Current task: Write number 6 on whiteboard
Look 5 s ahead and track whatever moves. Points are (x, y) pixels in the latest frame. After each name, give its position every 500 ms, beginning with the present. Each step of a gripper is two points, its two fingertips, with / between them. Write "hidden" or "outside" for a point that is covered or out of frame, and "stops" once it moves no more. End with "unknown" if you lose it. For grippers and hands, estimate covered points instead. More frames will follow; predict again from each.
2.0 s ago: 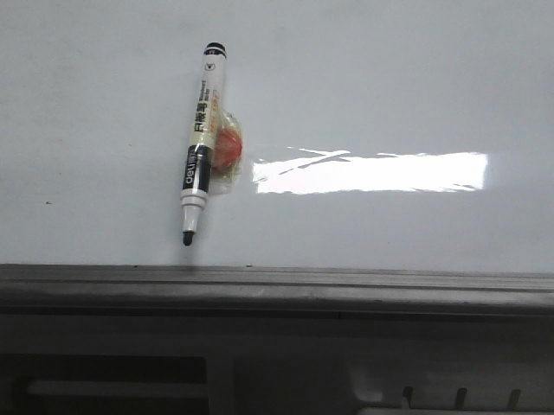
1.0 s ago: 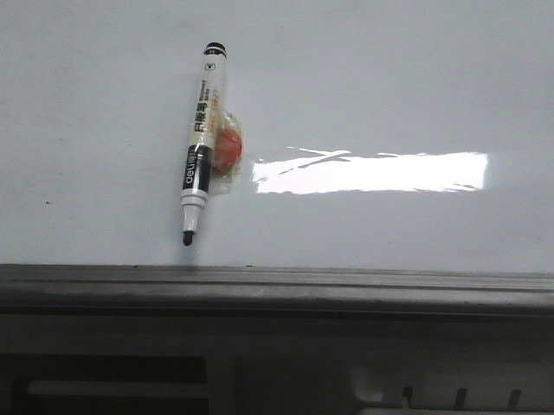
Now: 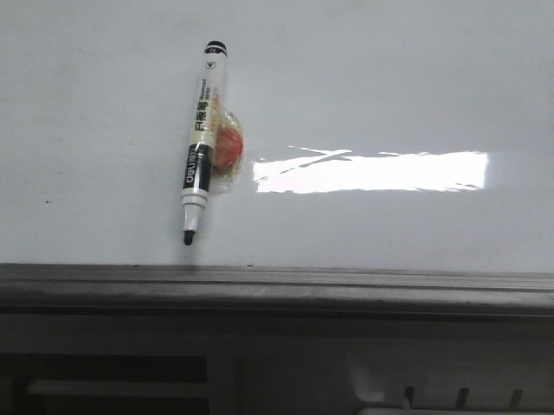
whiteboard marker with taped red magnet: (203, 144) (203, 144) (197, 144) (200, 144) (280, 144) (257, 165) (258, 163) (252, 172) (244, 182) (237, 178) (287, 33)
left gripper: outside (94, 147)/(36, 176) (142, 175)/(98, 193) (196, 211)/(170, 212) (196, 254)/(203, 216) (168, 263)/(178, 221) (171, 259)/(181, 218) (163, 273)/(176, 228) (156, 287)/(169, 240) (183, 304)/(196, 176) outside
right gripper: outside outside outside outside outside (334, 183)/(351, 147) (196, 138)/(238, 121) (208, 201)/(233, 166) (230, 192)/(242, 163) (220, 192)/(234, 161) (310, 29)/(305, 5)

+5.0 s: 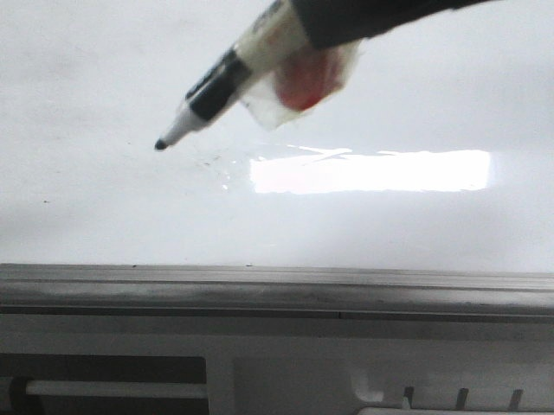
whiteboard marker with taped red magnet: (287, 33) (351, 15) (405, 1) (417, 4) (401, 39) (400, 99) (418, 104) (354, 86) hidden hidden (256, 38)
right gripper: (310, 29)/(305, 5) outside outside outside (411, 39)/(412, 30) (411, 99)/(409, 80) (430, 99)/(428, 80) (362, 83)/(360, 64) outside outside (310, 13)/(298, 1)

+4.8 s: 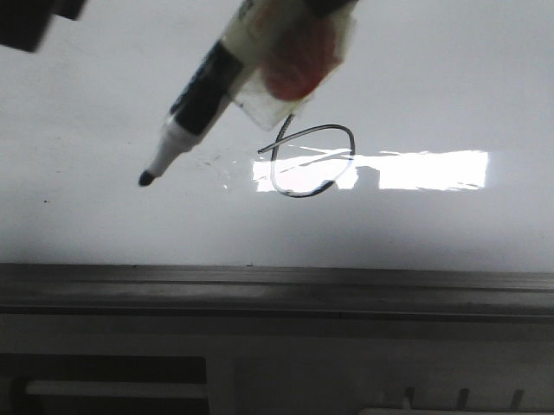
whiteboard marker with taped red magnet: (267, 33) (241, 45) (241, 57) (249, 46) (240, 37) (179, 50) (182, 67) (190, 85) (195, 97) stops
left gripper: (35, 41)/(78, 12) (242, 176)/(223, 125) (232, 183)/(221, 131) (261, 143)/(233, 110) (268, 107)/(226, 93) (205, 100)/(162, 102) (208, 118)/(164, 119) (219, 114)/(160, 121) (247, 83)/(147, 109) outside outside
right gripper: (322, 9)/(310, 0) (293, 21)/(281, 2) (279, 47)/(267, 16) outside outside outside outside outside outside outside outside

